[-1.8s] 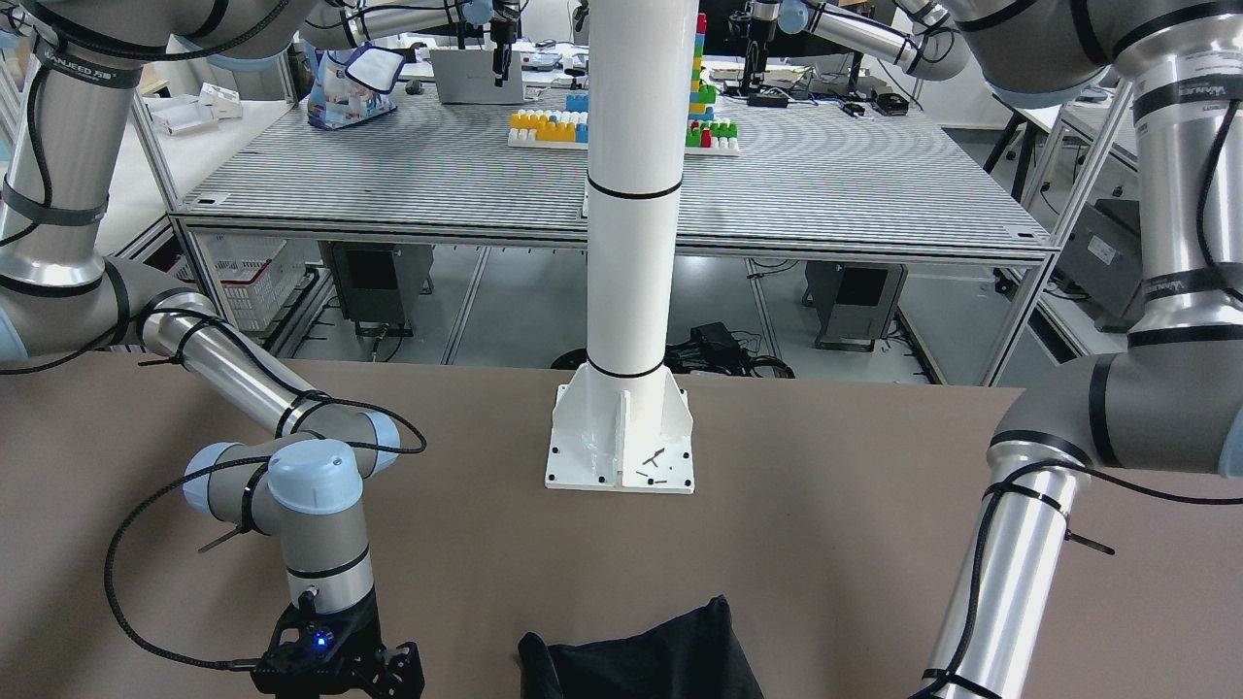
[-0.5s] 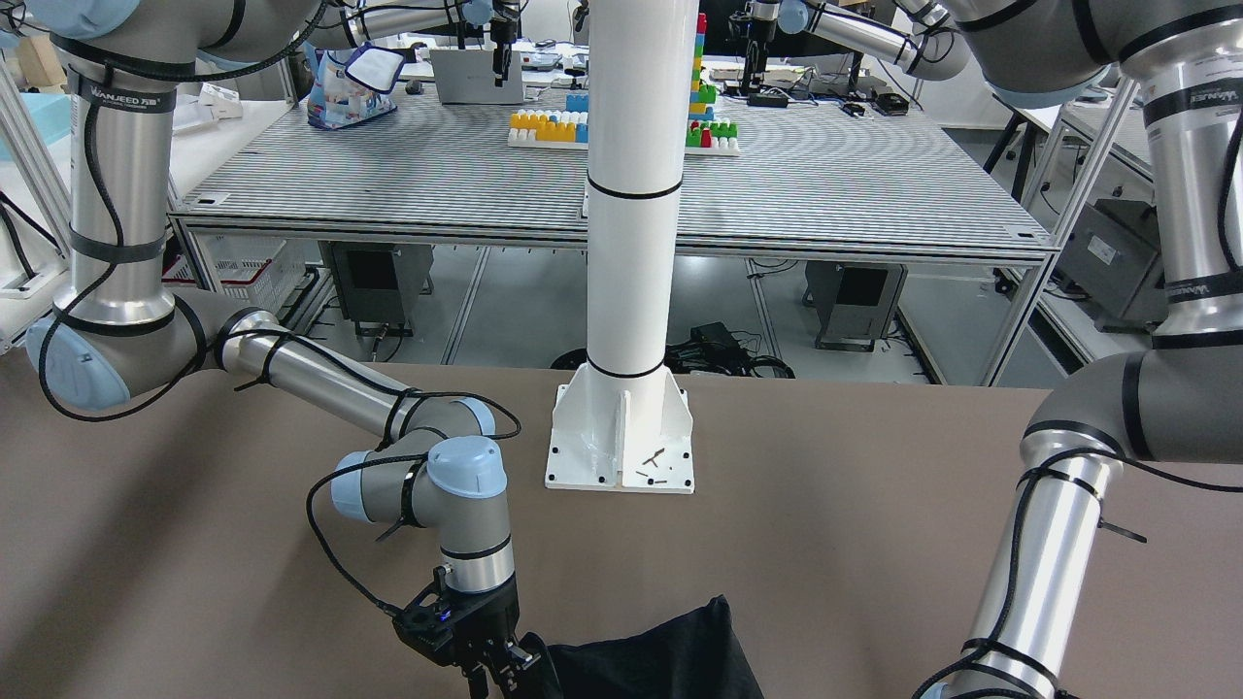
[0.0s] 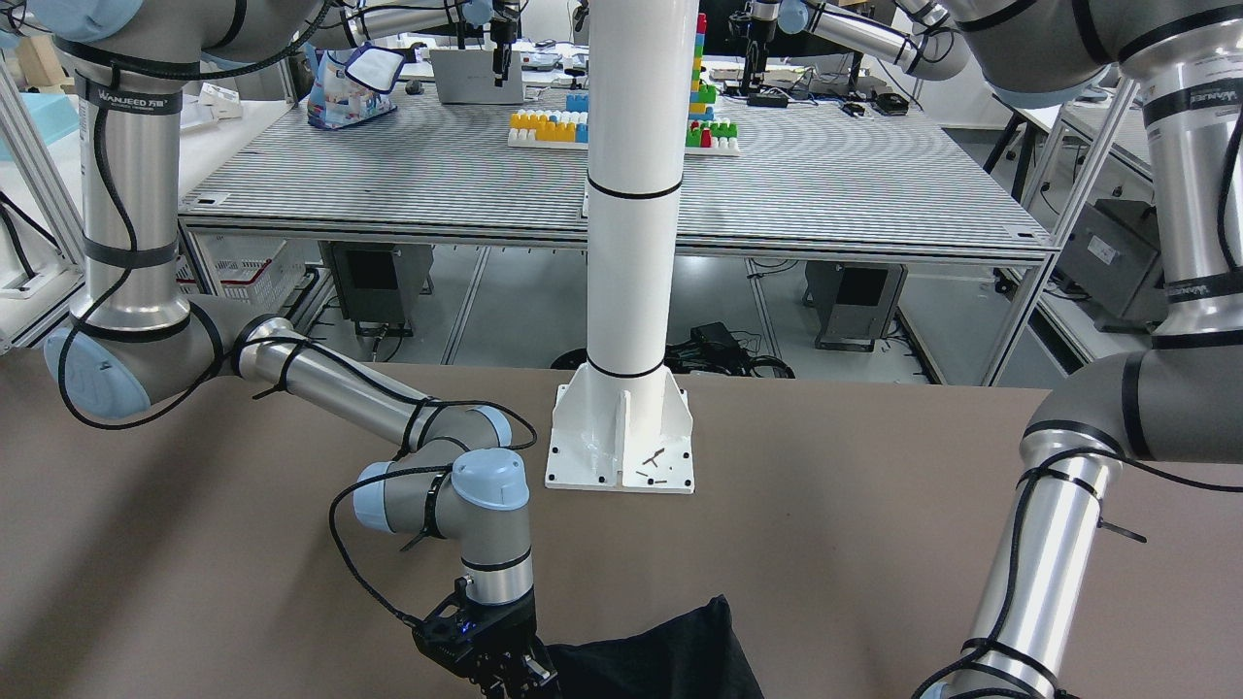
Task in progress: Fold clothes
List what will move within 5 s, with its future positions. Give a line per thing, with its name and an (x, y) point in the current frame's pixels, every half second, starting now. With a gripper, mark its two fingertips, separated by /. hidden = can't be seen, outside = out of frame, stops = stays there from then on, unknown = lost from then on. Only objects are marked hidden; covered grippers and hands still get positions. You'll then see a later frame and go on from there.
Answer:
black garment: (645, 664) (645, 664) (645, 664) (634, 653) (621, 641) (607, 628) (604, 625) (604, 625) (604, 625) (598, 625) (581, 625)
left gripper: outside outside outside outside outside (495, 590)/(505, 586) (462, 620)/(511, 607) outside outside outside outside

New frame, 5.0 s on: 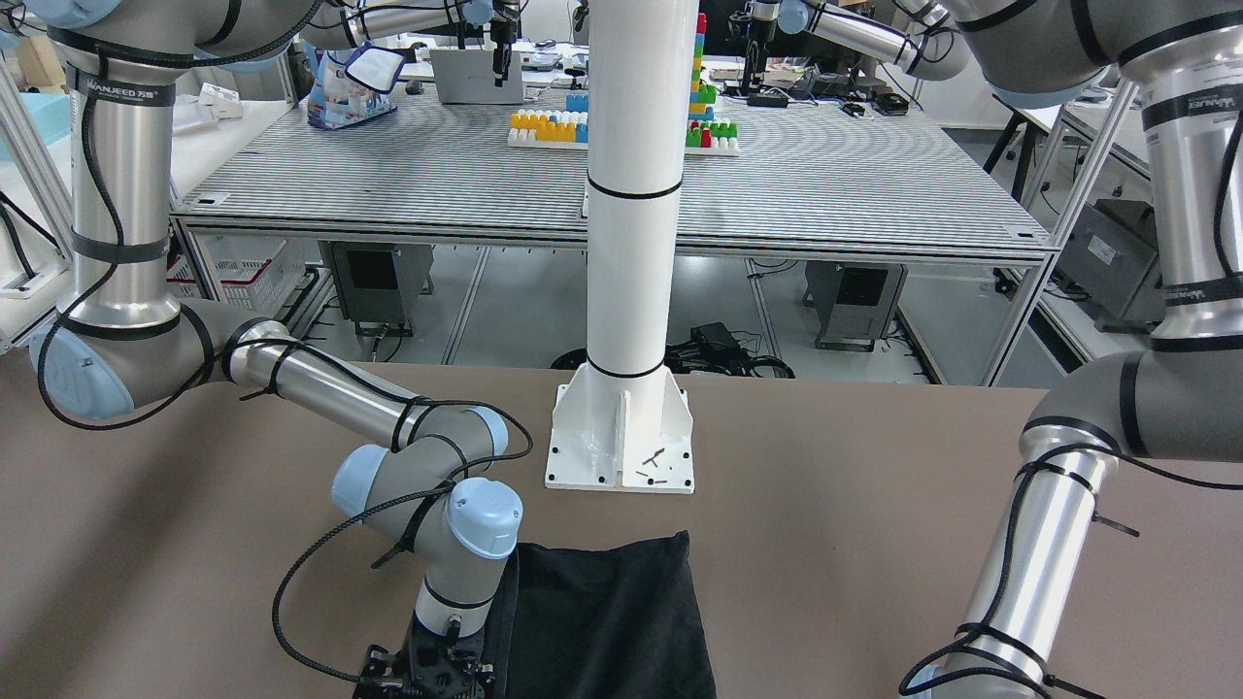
left gripper: outside outside outside (529, 583)/(547, 583) (520, 570)/(540, 570) (510, 557)/(533, 557) (504, 548)/(528, 548) (506, 548)/(525, 548) (509, 549)/(522, 549) (504, 548)/(514, 548) (488, 544)/(496, 544)

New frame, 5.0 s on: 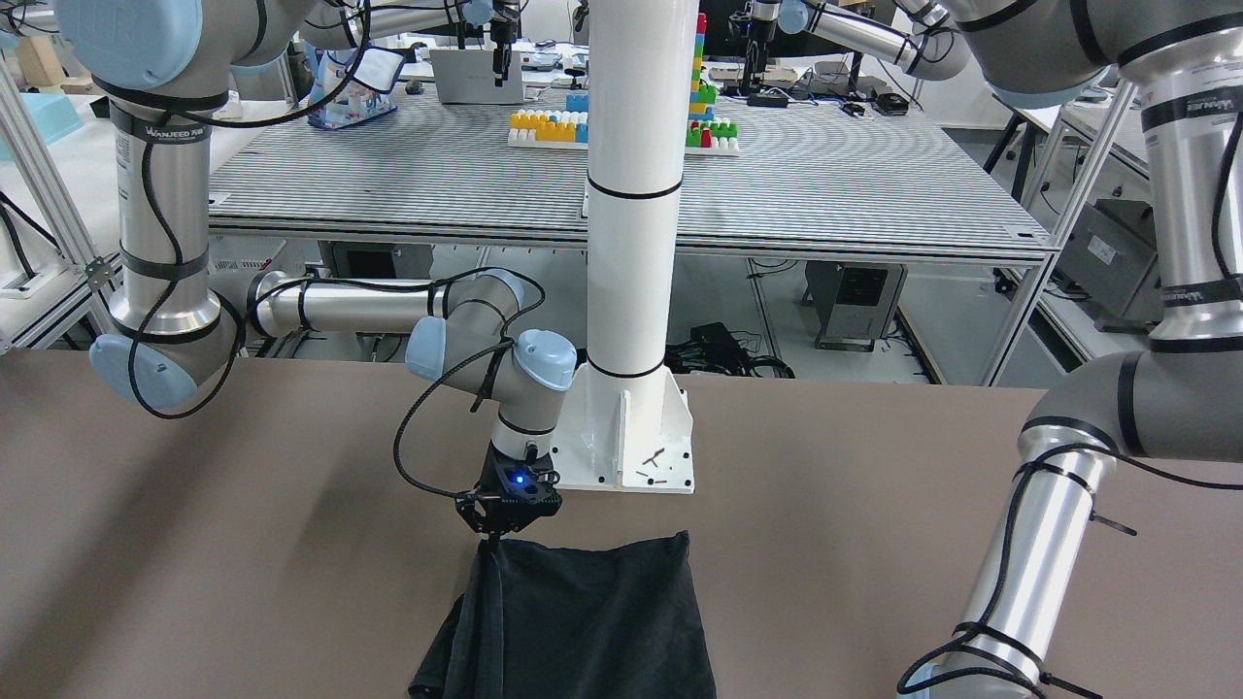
black garment: (573, 623) (567, 621) (563, 619) (563, 619) (563, 619) (563, 619) (563, 619) (563, 619) (558, 620) (548, 620) (539, 621)
left gripper: (488, 544)/(495, 544) (464, 547)/(487, 547) (444, 561)/(482, 561) (428, 598)/(484, 596) (413, 634)/(485, 631) (361, 665)/(438, 661) (388, 645)/(464, 642) (417, 624)/(492, 622) (411, 622)/(485, 619) (381, 633)/(454, 630) (351, 643)/(423, 640)

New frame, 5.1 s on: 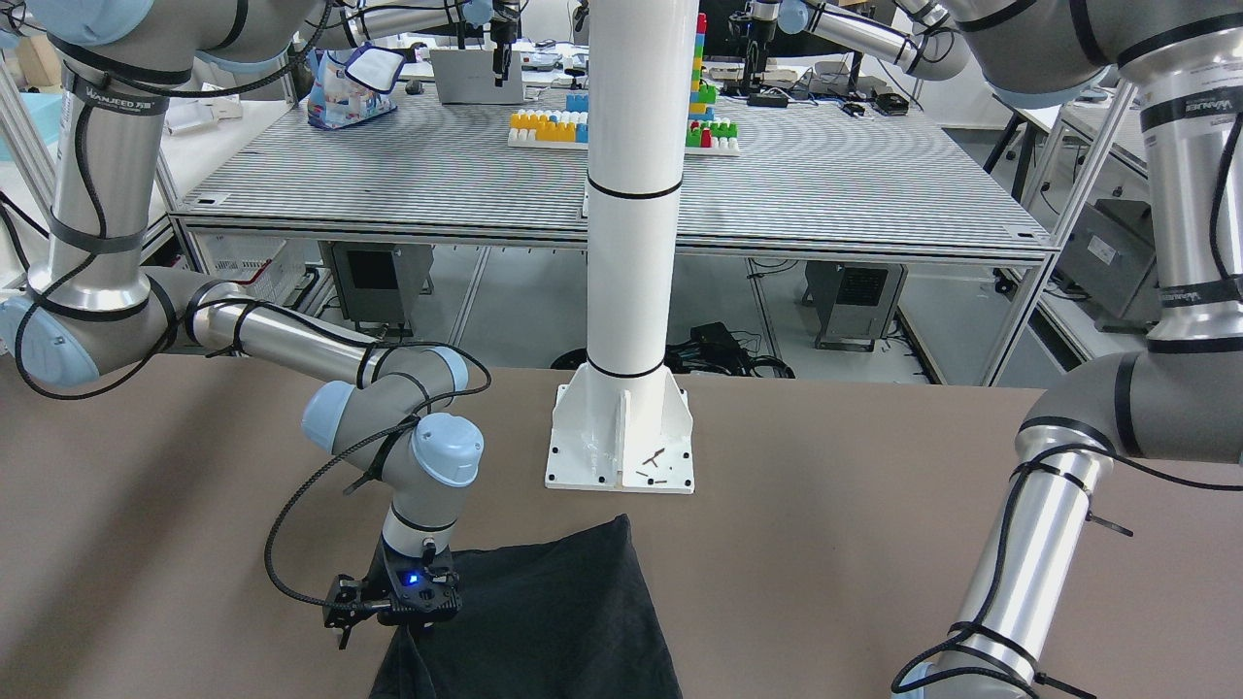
left gripper: (342, 647)/(414, 643) (354, 660)/(427, 656) (366, 674)/(440, 670) (377, 688)/(453, 684) outside outside outside outside outside outside outside

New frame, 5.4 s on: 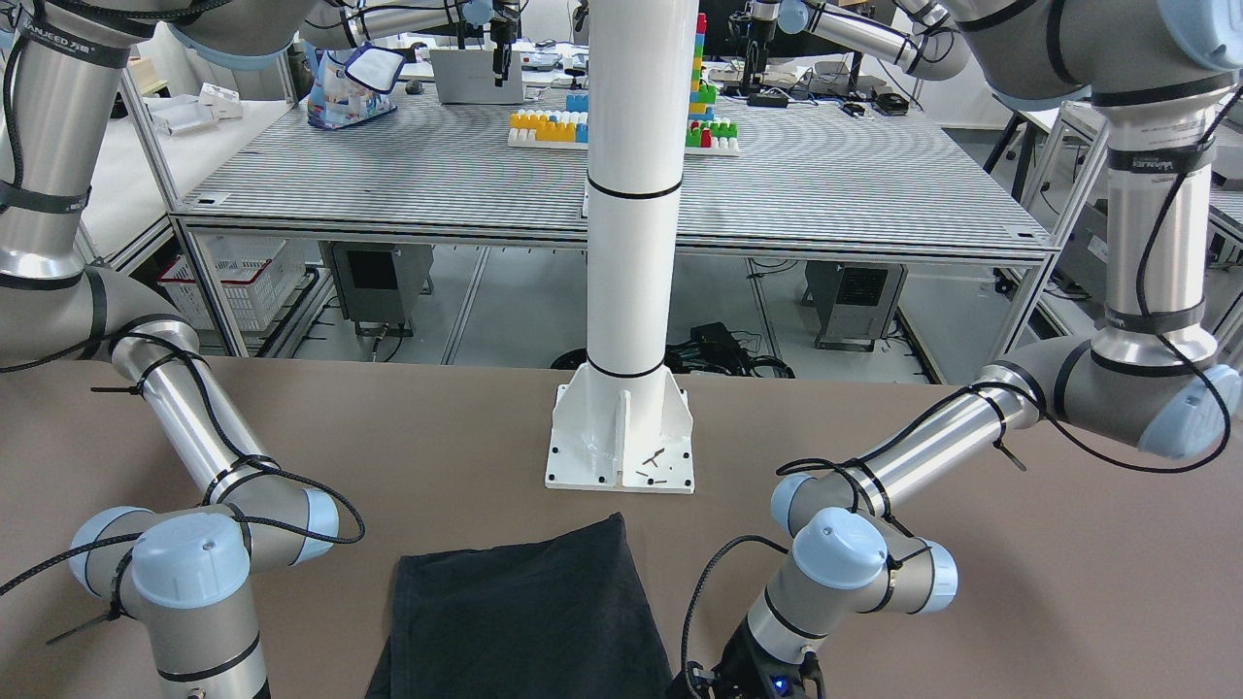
black garment: (530, 621) (540, 621) (550, 621) (560, 621) (588, 624) (618, 626) stops
right gripper: outside outside outside outside outside (759, 691)/(812, 697) (744, 643)/(792, 652) (722, 578)/(766, 591) (717, 559)/(756, 569) (720, 558)/(752, 565) (728, 560)/(744, 565)

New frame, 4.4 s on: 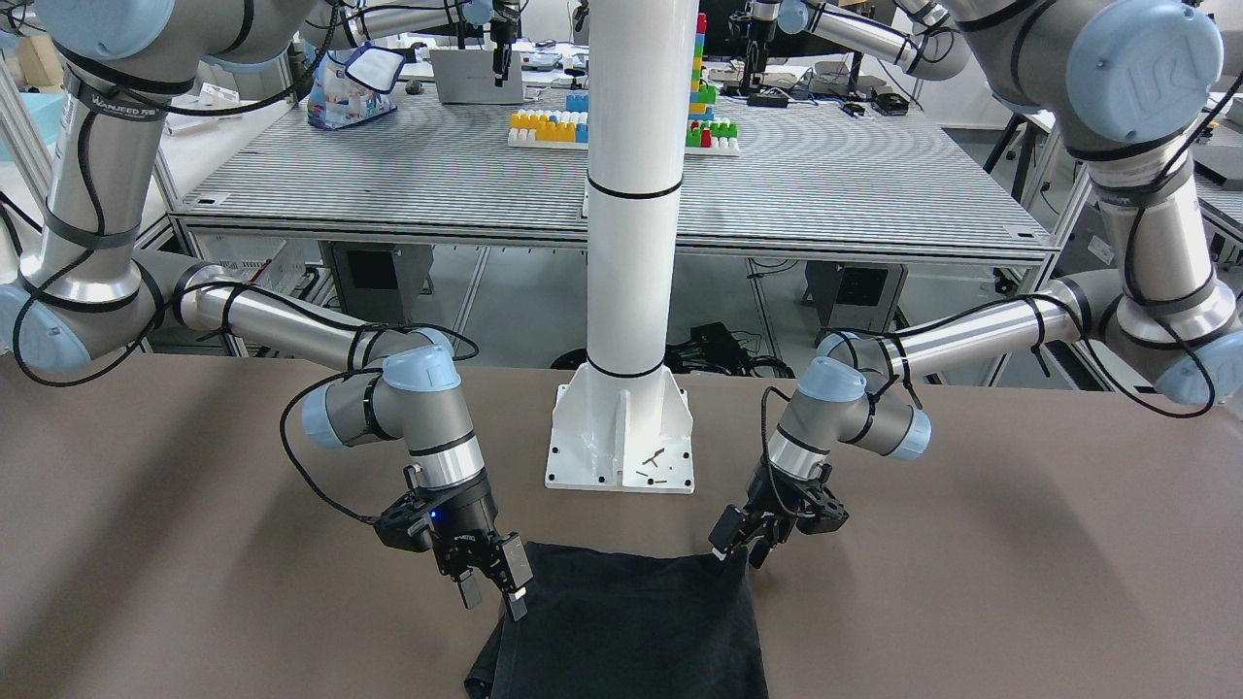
black garment: (625, 627) (625, 627) (625, 627) (626, 627) (626, 627) (627, 627) (627, 628) (627, 629) (622, 620) (612, 605) (603, 589)
left gripper: (472, 606)/(519, 617) (474, 605)/(520, 615) (480, 599)/(525, 604) (492, 589)/(535, 587) (498, 592)/(537, 593) (505, 595)/(539, 598) (515, 596)/(540, 599) (526, 596)/(540, 598) (528, 578)/(537, 580) (523, 548)/(533, 550) (519, 518)/(528, 520)
right gripper: (719, 557)/(754, 565) (727, 560)/(745, 565) (732, 561)/(740, 565) (732, 561)/(740, 565) (732, 561)/(740, 565) (732, 561)/(740, 565) (732, 561)/(739, 565) (731, 561)/(738, 565) (726, 546)/(734, 550) (720, 520)/(728, 524) (713, 494)/(721, 498)

